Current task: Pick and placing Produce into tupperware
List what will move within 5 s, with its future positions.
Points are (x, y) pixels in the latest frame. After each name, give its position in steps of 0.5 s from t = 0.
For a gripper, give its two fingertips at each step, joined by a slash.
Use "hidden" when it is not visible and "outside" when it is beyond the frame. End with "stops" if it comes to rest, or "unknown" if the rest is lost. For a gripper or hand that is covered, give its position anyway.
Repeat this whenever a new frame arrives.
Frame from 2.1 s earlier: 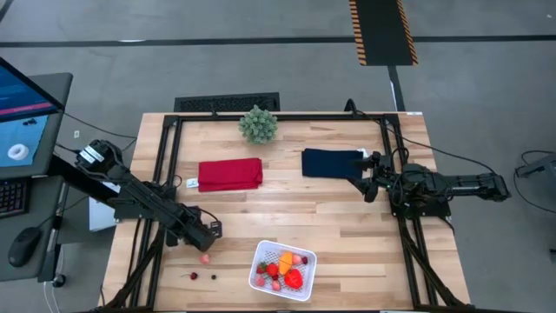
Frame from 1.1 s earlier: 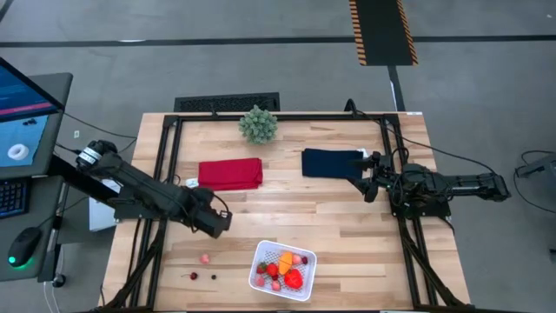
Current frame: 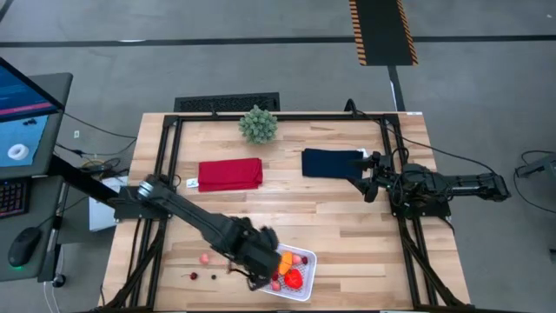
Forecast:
robot's left gripper: (256, 257)/(256, 257) (273, 264)/(273, 264) (271, 255)/(274, 263) (256, 232)/(267, 242) (214, 231)/(229, 234) (201, 245)/(215, 245) (194, 256)/(208, 255) (192, 258)/(214, 255) (193, 265)/(216, 263) (193, 261)/(214, 259) (198, 262)/(207, 261)

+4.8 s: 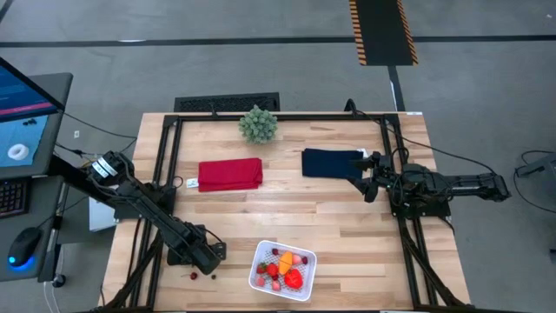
robot's left gripper: (196, 261)/(211, 260) (200, 263)/(206, 263) (207, 252)/(214, 253) (220, 240)/(225, 243) (231, 253)/(235, 259) (255, 267)/(258, 274) (265, 265)/(269, 277) (253, 247)/(265, 264) (212, 218)/(228, 231) (188, 246)/(202, 260) (196, 269)/(208, 285)

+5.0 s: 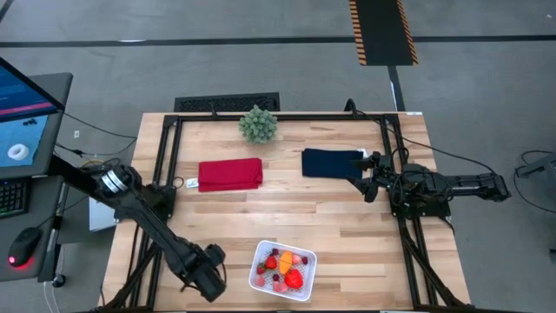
robot's left gripper: (197, 270)/(209, 285) (207, 269)/(217, 285) (208, 269)/(219, 284) (209, 270)/(217, 281) (210, 275)/(213, 279) (209, 278)/(211, 281) (214, 270)/(215, 273) (236, 271)/(238, 274) (252, 274)/(254, 277) (260, 275)/(264, 283) (244, 253)/(254, 267)

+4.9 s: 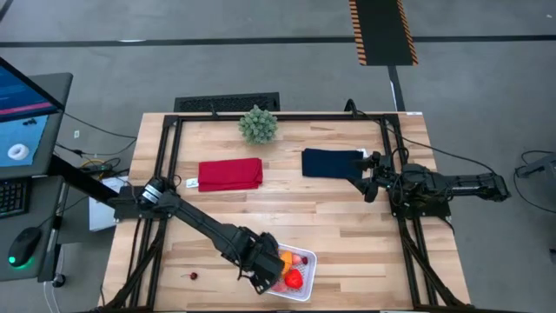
robot's left gripper: (252, 260)/(260, 274) (218, 236)/(230, 249) (179, 237)/(187, 253) (166, 246)/(169, 267) (166, 264)/(163, 286) (179, 263)/(177, 285) (186, 265)/(183, 286) (185, 266)/(183, 286) (183, 274)/(181, 284) (185, 278)/(185, 278) (201, 277)/(201, 278)

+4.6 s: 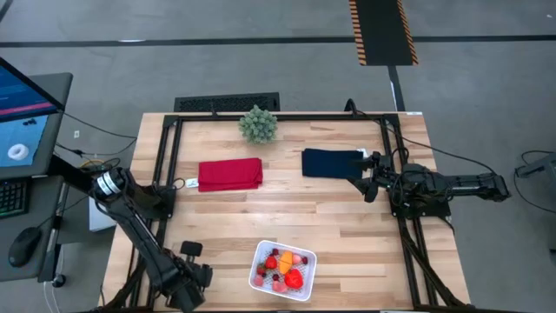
robot's left gripper: (188, 276)/(188, 276) (207, 278)/(207, 278) (252, 266)/(252, 266) (262, 268)/(262, 269) (274, 246)/(273, 261) (283, 217)/(283, 240) (239, 204)/(231, 228) (198, 207)/(198, 208) (186, 204)/(186, 204) (188, 194)/(188, 194) (198, 180)/(198, 180)

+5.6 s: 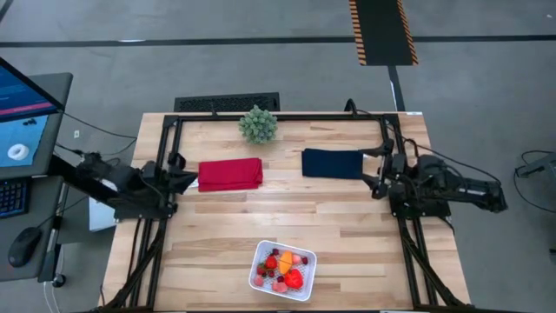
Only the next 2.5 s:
robot's left gripper: (199, 175)/(199, 175) (208, 170)/(208, 170) (216, 171)/(216, 172) stops

